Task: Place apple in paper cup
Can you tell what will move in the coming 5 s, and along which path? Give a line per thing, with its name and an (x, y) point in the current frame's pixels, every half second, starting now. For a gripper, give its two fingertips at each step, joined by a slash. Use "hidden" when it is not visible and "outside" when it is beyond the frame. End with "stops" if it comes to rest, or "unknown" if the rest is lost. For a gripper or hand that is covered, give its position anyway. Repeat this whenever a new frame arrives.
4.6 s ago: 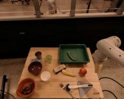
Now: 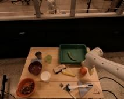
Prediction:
red apple: (83, 71) (83, 71) (83, 71) (83, 71) (82, 71) (80, 70) (79, 68) (78, 67) (77, 65) (75, 63) (74, 62)
robot's right gripper: (89, 74)/(81, 63) (89, 74)/(81, 64) (88, 75)/(79, 65) (86, 76)/(78, 66) (83, 74)/(79, 69) (81, 71)/(81, 71) (80, 71)/(80, 70) (79, 70)/(78, 69) (79, 69)/(75, 66) (80, 69)/(71, 61) (77, 66)/(71, 61)

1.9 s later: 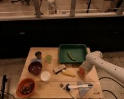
red apple: (82, 72) (81, 70) (79, 69) (78, 67) (77, 65) (76, 64) (74, 62) (73, 61) (71, 61) (69, 62) (67, 63)
robot's right gripper: (83, 74)/(79, 69) (81, 71)/(81, 71) (81, 71)/(80, 70) (79, 70)/(79, 69) (79, 70)/(77, 67) (80, 70)/(72, 62) (77, 67)/(71, 61) (72, 62)/(71, 61) (69, 61)/(68, 60) (66, 60)/(65, 60) (65, 61)/(64, 60)

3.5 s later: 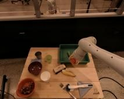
red apple: (73, 61) (71, 61) (69, 62) (67, 63) (65, 63) (63, 64) (60, 64) (58, 65) (56, 66) (54, 66) (52, 67)
robot's right gripper: (72, 62)/(71, 61) (69, 61)/(68, 60) (66, 60)/(65, 60) (65, 61)/(64, 60) (63, 61)/(62, 61) (62, 62)/(61, 61) (60, 62)/(59, 61) (57, 63)/(56, 62) (54, 64)/(53, 64) (51, 66)/(50, 66) (49, 68)/(48, 68)

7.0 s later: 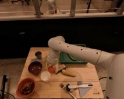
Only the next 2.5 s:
red apple: (52, 70) (52, 70) (49, 70) (47, 72) (46, 73) (45, 73)
robot's right gripper: (49, 71)/(48, 70) (49, 71)/(48, 71) (47, 72)/(45, 72) (44, 74)/(43, 73) (43, 75)/(42, 74) (43, 75)/(41, 75)

